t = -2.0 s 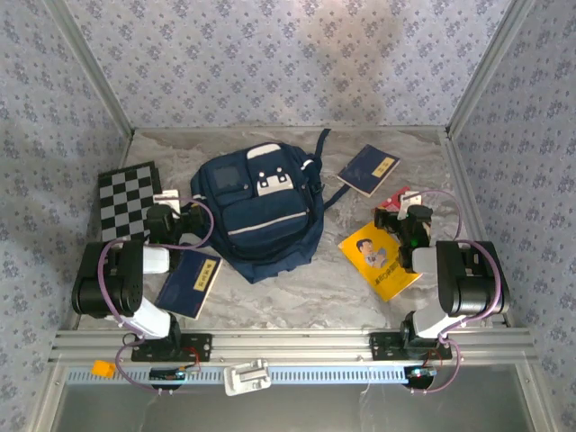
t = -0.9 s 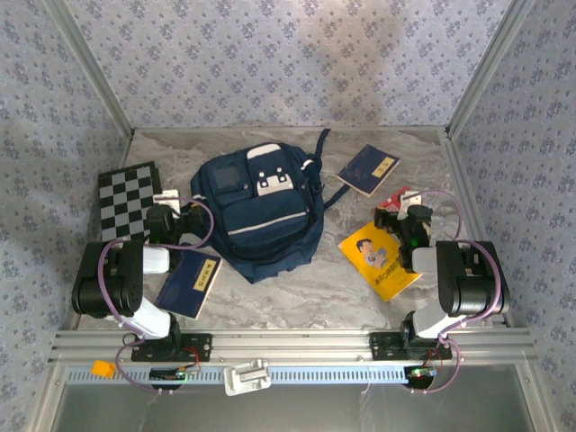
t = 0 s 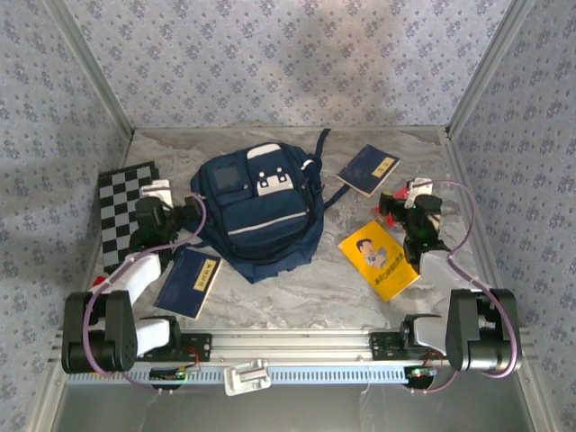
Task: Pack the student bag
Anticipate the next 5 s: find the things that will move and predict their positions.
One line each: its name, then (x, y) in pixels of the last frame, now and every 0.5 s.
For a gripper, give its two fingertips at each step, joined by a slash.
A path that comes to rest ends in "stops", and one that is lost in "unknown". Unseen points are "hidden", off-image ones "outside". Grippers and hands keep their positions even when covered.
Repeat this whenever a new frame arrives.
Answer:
navy blue backpack: (259, 209) (259, 209) (259, 209) (259, 209) (263, 207) (275, 198) (270, 194) (270, 193) (269, 189) (266, 184) (265, 183)
robot's left gripper: (159, 200)/(190, 196) (163, 208)/(189, 194) (191, 226)/(212, 210) (207, 247)/(229, 230) (219, 237)/(240, 219) (226, 205)/(249, 190) (212, 197)/(236, 182) (232, 238)/(255, 220) (238, 246)/(263, 229) (207, 219)/(230, 201) (199, 189)/(224, 175)
robot's right gripper: (389, 193)/(421, 196) (390, 199)/(415, 215) (334, 215)/(358, 225) (301, 222)/(322, 229) (307, 224)/(313, 226) (299, 234)/(305, 236) (293, 212)/(316, 220) (324, 200)/(342, 211) (324, 193)/(327, 195) (309, 186)/(309, 186) (307, 204)/(307, 204)

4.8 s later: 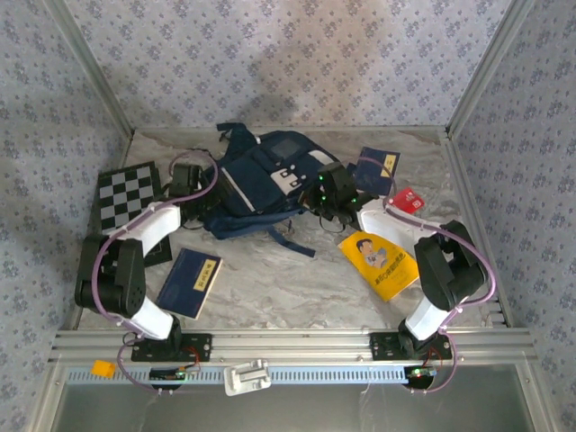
robot's left gripper: (202, 205)/(225, 189) (201, 188)/(225, 178) (256, 243)/(276, 245) (275, 236)/(294, 240) (278, 226)/(286, 227) (280, 223)/(280, 223) (262, 225)/(262, 225) (265, 225)/(265, 225) (272, 229)/(272, 229) stops
robot's right gripper: (303, 200)/(303, 200) (304, 202)/(304, 203) (300, 202)/(300, 203) (297, 204)/(298, 204) (293, 205)/(293, 206) (294, 204)/(294, 205) (298, 201)/(298, 202) (297, 181)/(298, 183) (301, 187)/(313, 201) (283, 209)/(289, 217) (301, 196)/(302, 198)

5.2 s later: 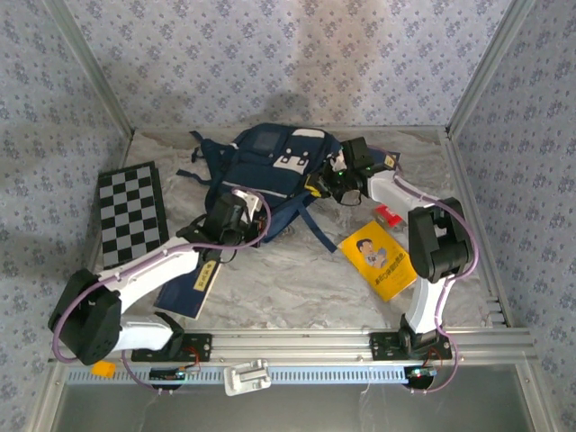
navy blue backpack: (267, 179) (269, 182) (272, 183) (271, 183) (272, 184) (273, 184) (275, 185) (276, 185) (277, 185) stops
robot's left gripper: (264, 226)/(264, 226) (269, 229)/(269, 229) (275, 230)/(275, 230) (274, 233)/(274, 233) (257, 233)/(257, 233) (269, 234)/(269, 234) (273, 235)/(273, 235) (276, 234)/(276, 234) (257, 231)/(257, 231) (256, 233)/(256, 233) (260, 230)/(260, 230)
robot's right gripper: (308, 186)/(309, 187) (310, 194)/(324, 208) (285, 211)/(296, 226) (290, 220)/(290, 221) (319, 201)/(320, 202) (319, 195)/(336, 207) (298, 214)/(316, 229) (292, 220)/(301, 228) (313, 217)/(313, 218) (311, 211)/(324, 219) (281, 222)/(299, 239)

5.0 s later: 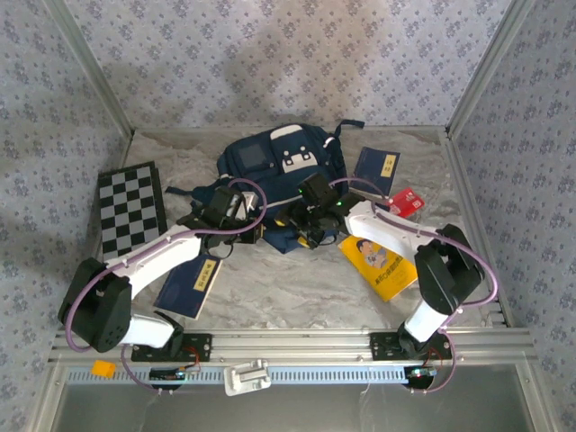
navy blue backpack: (281, 186) (281, 186) (281, 185) (280, 185) (279, 184) (278, 184) (276, 185) (275, 185) (272, 185) stops
robot's left gripper: (259, 230)/(259, 230) (261, 232)/(261, 232) (256, 229)/(256, 229) (233, 211)/(233, 211) (226, 200)/(226, 200) (222, 196)/(235, 193) (225, 215)/(244, 209) (237, 228)/(259, 223) (236, 228)/(258, 222) (260, 238)/(281, 231) (269, 241)/(290, 234)
robot's right gripper: (282, 222)/(300, 239) (283, 227)/(289, 232) (287, 225)/(287, 226) (287, 218)/(287, 218) (283, 220)/(284, 220) (266, 223)/(273, 228) (290, 208)/(312, 220) (299, 217)/(320, 224) (273, 222)/(291, 226) (346, 216)/(373, 229) (375, 219)/(401, 235)

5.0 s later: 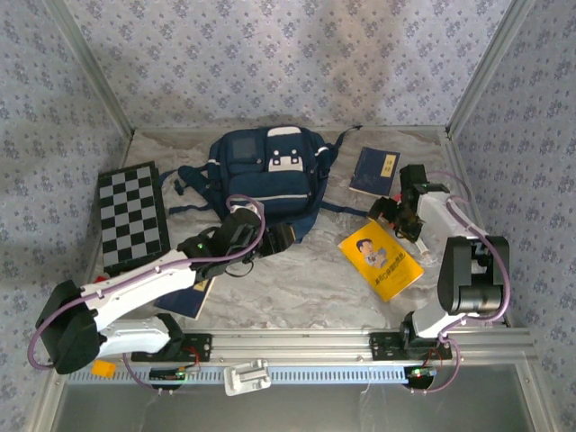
yellow picture book: (381, 260) (367, 269) (353, 278) (348, 282) (348, 282) (356, 275) (353, 271) (347, 268) (342, 267) stops
robot's left gripper: (269, 241)/(290, 234) (265, 242)/(290, 234) (254, 245)/(281, 237) (279, 264)/(304, 256) (306, 289)/(329, 277) (323, 271)/(344, 258) (320, 248)/(340, 236) (316, 270)/(336, 260) (301, 266)/(320, 258) (310, 263)/(329, 259) (310, 268)/(327, 264)
robot's right gripper: (375, 219)/(401, 235) (370, 230)/(396, 245) (344, 242)/(369, 257) (355, 242)/(380, 259) (356, 253)/(382, 270) (355, 256)/(381, 273) (349, 258)/(375, 276) (352, 265)/(377, 282) (345, 264)/(365, 278) (349, 265)/(365, 276) (346, 262)/(359, 272)

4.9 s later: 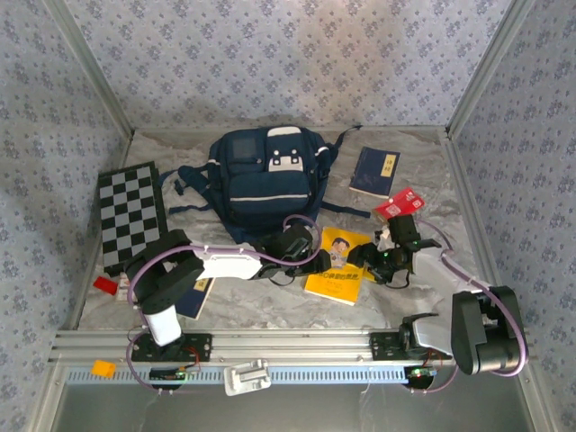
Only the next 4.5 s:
yellow picture book: (338, 266) (337, 265) (337, 263) (337, 262) (333, 256) (322, 242) (311, 229) stops
robot's left gripper: (310, 268)/(328, 264) (309, 268)/(327, 264) (309, 268)/(327, 264) (308, 268)/(325, 265) (285, 245)/(305, 240) (274, 236)/(289, 228) (284, 231)/(293, 223) (283, 230)/(288, 225) (284, 234)/(288, 231) (286, 232)/(287, 231)
robot's right gripper: (347, 263)/(360, 273) (346, 258)/(357, 267) (346, 259)/(353, 263) (351, 262)/(351, 262) (349, 250)/(349, 250) (336, 227)/(336, 227) (326, 221)/(326, 221) (330, 225)/(330, 225) (326, 226)/(326, 226) (328, 229)/(332, 232)

